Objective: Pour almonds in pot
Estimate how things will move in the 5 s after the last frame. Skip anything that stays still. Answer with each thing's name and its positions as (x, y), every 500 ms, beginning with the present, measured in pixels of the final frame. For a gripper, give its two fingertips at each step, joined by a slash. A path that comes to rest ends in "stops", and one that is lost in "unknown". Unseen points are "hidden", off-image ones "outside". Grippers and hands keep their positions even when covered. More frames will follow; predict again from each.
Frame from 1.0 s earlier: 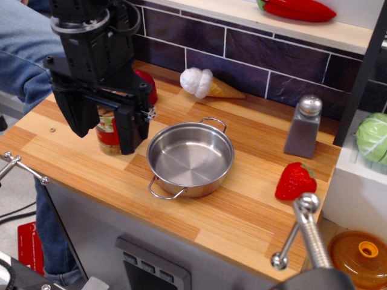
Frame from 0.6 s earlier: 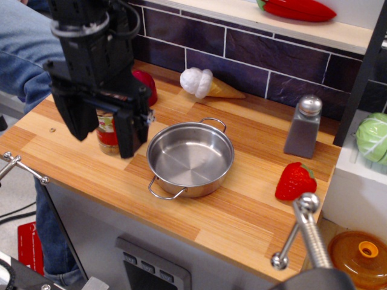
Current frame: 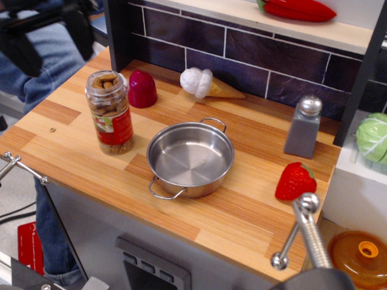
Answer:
glass almond jar with red label: (111, 114) (111, 114) (111, 114) (111, 114) (111, 114) (120, 117) (125, 115) (128, 104) (137, 83) (165, 84) (172, 87)
brown almonds: (111, 115) (111, 115) (111, 115) (111, 115) (111, 115) (120, 118) (125, 115) (128, 104) (137, 83) (166, 84) (175, 90)
black robot gripper: (34, 74)/(88, 58) (15, 66)/(60, 39) (25, 92)/(67, 70) (48, 100)/(88, 81) (75, 108)/(114, 87) (89, 117)/(130, 96) (99, 118)/(140, 99) (102, 108)/(141, 90) (113, 90)/(151, 74) (147, 93)/(177, 71) (151, 96)/(184, 73)

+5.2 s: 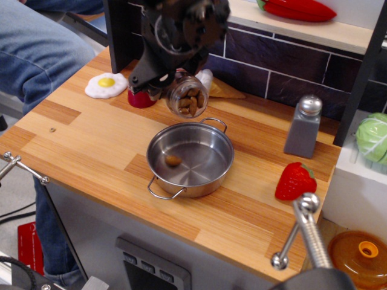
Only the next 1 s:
brown almonds: (178, 92) (172, 97) (181, 164)
black robot gripper: (152, 97)/(187, 74) (148, 94)/(189, 77) (156, 91)/(192, 82)

